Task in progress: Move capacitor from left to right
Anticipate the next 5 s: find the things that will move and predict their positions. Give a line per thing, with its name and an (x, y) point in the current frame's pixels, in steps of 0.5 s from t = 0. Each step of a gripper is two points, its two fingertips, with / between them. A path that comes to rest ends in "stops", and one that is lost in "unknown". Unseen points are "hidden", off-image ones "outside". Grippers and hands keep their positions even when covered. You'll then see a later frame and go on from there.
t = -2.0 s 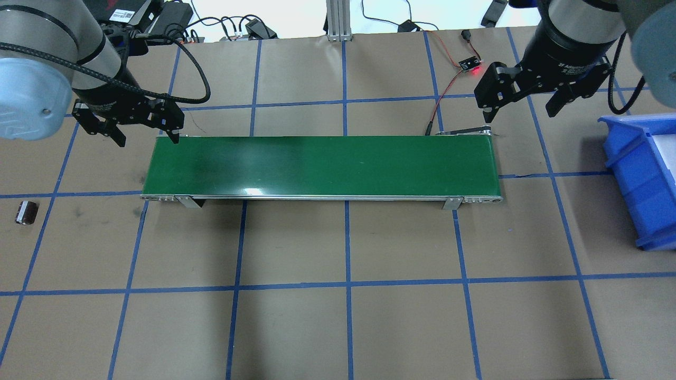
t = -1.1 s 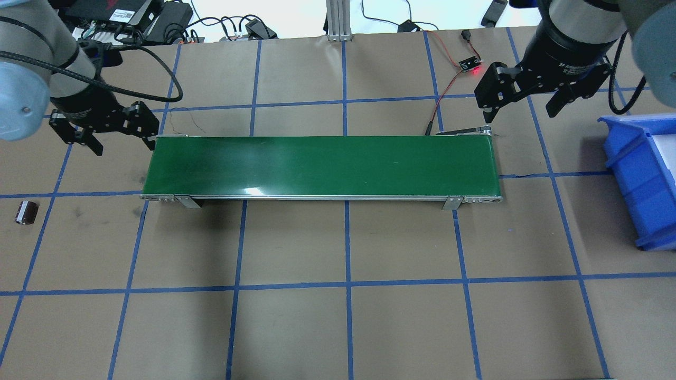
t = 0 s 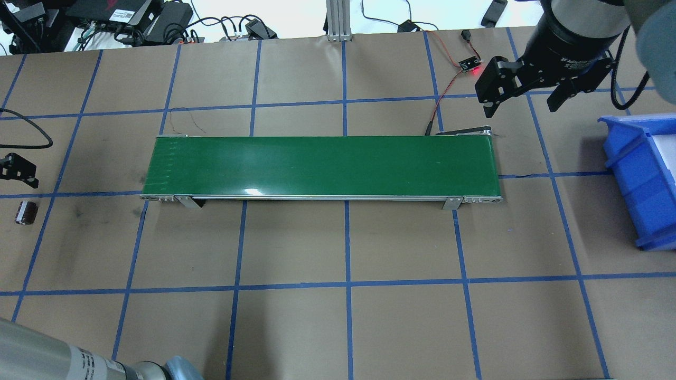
dark cylindrical capacitor: (26, 212) (26, 212) (26, 212) (37, 199) (68, 155) (95, 141) (135, 150) (162, 157) (176, 158) (194, 158) (212, 158)
robot's left gripper: outside/(32, 189) outside/(39, 206) (15, 218)/(41, 212) (5, 207)/(20, 204) (41, 151)/(56, 153) (110, 134)/(124, 137) (144, 149)/(156, 150) (155, 159)/(167, 160) (154, 153)/(183, 152) (142, 137)/(187, 135) (157, 134)/(205, 137)
robot's right gripper: (486, 117)/(543, 112) (487, 115)/(545, 110) (487, 115)/(545, 110) (487, 115)/(544, 111) (487, 110)/(545, 105) (488, 109)/(546, 104) (489, 108)/(547, 103) (495, 111)/(554, 105) (496, 112)/(554, 105) (484, 127)/(537, 121) (465, 124)/(510, 119)

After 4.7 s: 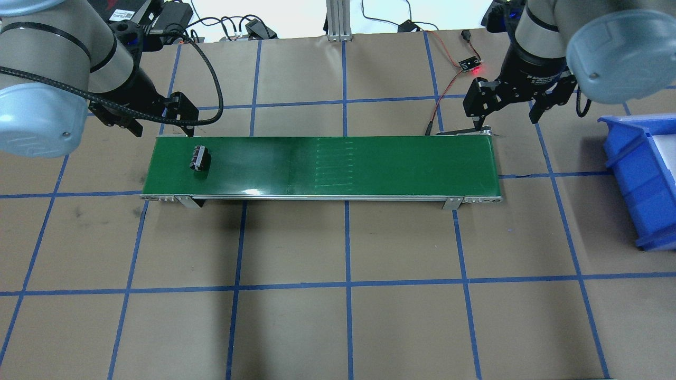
dark cylindrical capacitor: (200, 158) (218, 158) (236, 158) (255, 158) (274, 158) (293, 158) (313, 158) (331, 157) (348, 157) (367, 157) (388, 157)
robot's left gripper: (143, 133)/(190, 133) (160, 134)/(208, 137) (163, 136)/(211, 139) (164, 137)/(212, 140) (165, 137)/(213, 141) stops
robot's right gripper: (478, 129)/(528, 124) (460, 124)/(505, 119) (449, 129)/(488, 129) (454, 151)/(489, 153) (452, 157)/(487, 159) (453, 154)/(488, 156) (452, 155)/(487, 158) (447, 156)/(482, 160) (442, 157)/(477, 160) (440, 157)/(476, 160) (435, 157)/(471, 159)

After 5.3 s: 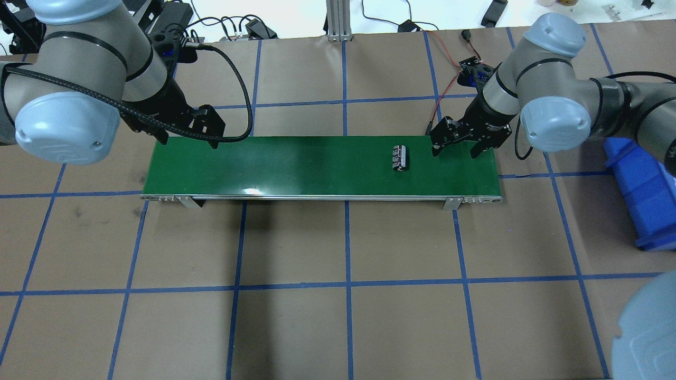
dark cylindrical capacitor: (399, 157) (422, 157) (441, 157) (462, 155) (498, 134) (598, 111) hidden hidden (674, 172) stops
robot's right gripper: (434, 154)/(469, 157) (432, 148)/(467, 153) (432, 155)/(468, 158) (448, 161)/(466, 161) (477, 140)/(491, 138) (570, 114)/(586, 111) outside outside outside outside (549, 111)/(603, 100)

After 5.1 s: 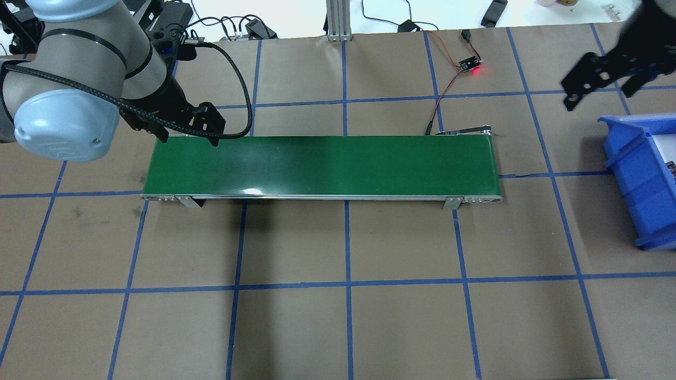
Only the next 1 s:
robot's right gripper: (504, 114)/(558, 104) (452, 125)/(507, 117) (457, 122)/(512, 115)

